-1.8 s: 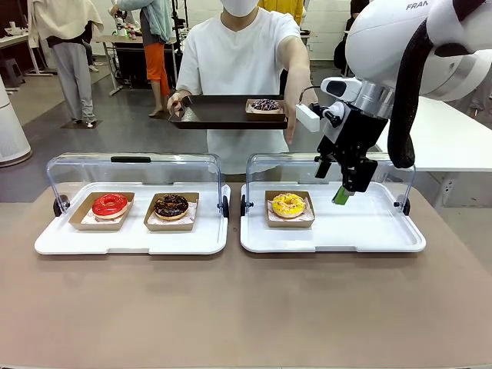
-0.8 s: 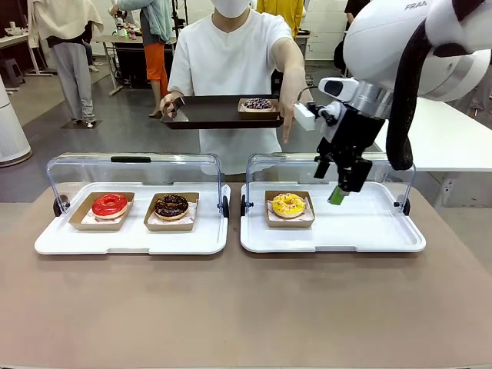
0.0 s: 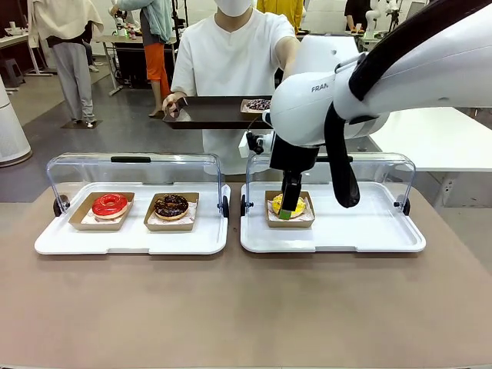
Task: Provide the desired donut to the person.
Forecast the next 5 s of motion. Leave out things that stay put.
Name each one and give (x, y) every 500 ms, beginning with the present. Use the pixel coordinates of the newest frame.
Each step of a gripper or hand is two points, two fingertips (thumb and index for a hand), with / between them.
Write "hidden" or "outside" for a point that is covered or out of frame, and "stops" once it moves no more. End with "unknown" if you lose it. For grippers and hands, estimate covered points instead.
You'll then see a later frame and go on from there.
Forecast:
yellow donut in cardboard box: (289, 209) (289, 209) (289, 209) (289, 209) (289, 209) (289, 209) (289, 209) (289, 209) (290, 212) (293, 215) (299, 217)
sprinkled chocolate donut in cardboard box: (261, 109) (263, 109) (265, 109) (267, 110) (268, 111) stops
hand on the right: (281, 115)/(287, 141) outside outside outside (290, 102)/(296, 114) outside outside outside outside outside outside
robot's right gripper: (285, 195)/(283, 219) (286, 206)/(288, 228) (285, 206)/(287, 228) (285, 206)/(288, 228) (284, 214)/(287, 235) (282, 218)/(284, 238) (283, 218)/(284, 238) (282, 230)/(283, 235) (283, 232)/(283, 233) stops

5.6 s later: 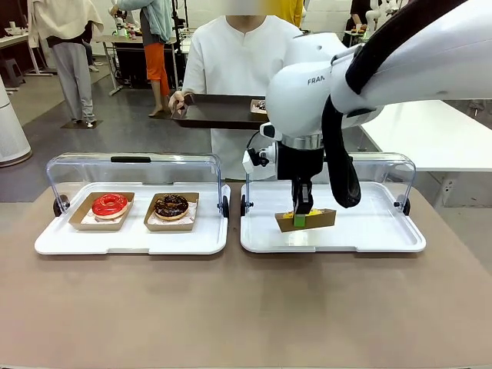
yellow donut in cardboard box: (305, 219) (301, 201) (306, 163) (304, 155) (303, 150) (296, 129) (290, 108) (275, 93) (227, 98) (215, 108) (225, 119)
black serving tray: (237, 111) (237, 110) (237, 113) (235, 120) (236, 135) stops
sprinkled chocolate donut in cardboard box: (271, 110) (271, 109) (272, 111) (275, 120) (279, 134) (280, 134) (282, 134) stops
hand on the left: (183, 101)/(176, 113) (184, 96)/(176, 111) (183, 99)/(175, 113) (175, 105)/(168, 120) (169, 119)/(162, 134) stops
robot's right gripper: (298, 225)/(298, 225) (294, 212)/(294, 213) (298, 165)/(298, 166) (296, 160)/(296, 160) (296, 159)/(297, 160) (296, 159)/(297, 160) (296, 157)/(296, 158) (260, 84)/(260, 84) (206, 97)/(206, 97) (203, 114)/(203, 114) (215, 123)/(215, 123)

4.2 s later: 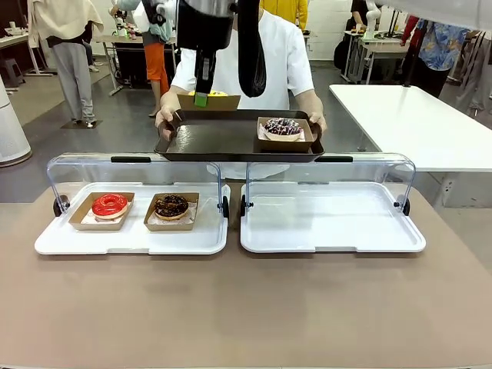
yellow donut in cardboard box: (208, 101) (219, 112) (229, 124) (233, 130) (232, 131) (231, 133) (230, 133) (228, 131) (227, 128) (222, 127) (222, 125)
black serving tray: (239, 135) (239, 135) (238, 135) (241, 136) (240, 136) (239, 136) (237, 134) (236, 132) (235, 129) (230, 129) (229, 127)
sprinkled chocolate donut in cardboard box: (284, 134) (284, 133) (284, 133) (287, 134) (288, 134) (287, 134) (286, 133) (283, 131) (281, 128) (275, 127) (274, 126)
hand on the right: (311, 121)/(320, 135) (310, 120)/(319, 135) (310, 120)/(319, 135) (312, 121)/(321, 136) (311, 121)/(321, 136) (310, 120)/(320, 136) (309, 119)/(318, 134) (307, 117)/(316, 131) (304, 114)/(313, 128) (298, 114)/(306, 127) (296, 113)/(304, 127)
robot's right gripper: (200, 105)/(200, 105) (208, 117)/(208, 117) (221, 128)/(221, 129) (225, 139)/(225, 139) (225, 135)/(223, 144) (222, 133)/(220, 143) (224, 125)/(220, 144) (227, 122)/(223, 142) (263, 118)/(265, 141) (270, 121)/(274, 145) (268, 120)/(271, 144)

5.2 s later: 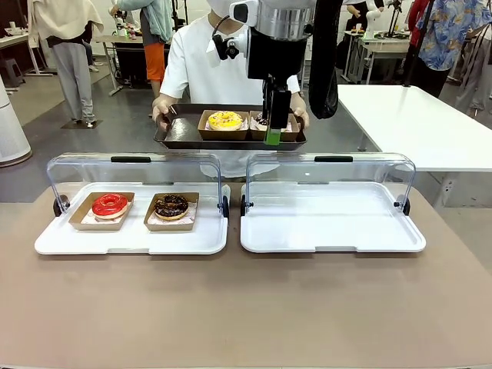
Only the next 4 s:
yellow donut in cardboard box: (224, 125) (248, 118) (291, 114) (334, 109) (371, 114) (400, 125) (413, 128) (418, 130) (418, 131)
black serving tray: (230, 126) (257, 121) (295, 116) (332, 110) (367, 116) (397, 127) (410, 130) (414, 131) (414, 131)
sprinkled chocolate donut in cardboard box: (274, 125) (294, 117) (320, 109) (346, 101) (369, 105) (388, 115) (400, 118) (404, 119) (404, 120)
hand on the left: (167, 112)/(161, 127) (196, 112)/(193, 124) (249, 113)/(253, 124) (302, 114)/(313, 124) (355, 123)/(365, 132) (401, 138)/(408, 145) (419, 143)/(427, 153) (423, 144)/(433, 156) (421, 143)/(430, 155)
hand on the right: (296, 113)/(304, 127) (305, 107)/(313, 117) (316, 100)/(328, 104) (328, 93)/(342, 92) (342, 98)/(357, 95) (357, 109)/(371, 107) (369, 112)/(383, 109) (374, 113)/(387, 111) (373, 114)/(387, 111)
robot's right gripper: (268, 120)/(271, 144) (269, 119)/(272, 142) (349, 102)/(352, 119) (408, 109)/(417, 128) (445, 110)/(457, 124) (450, 122)/(468, 139) stops

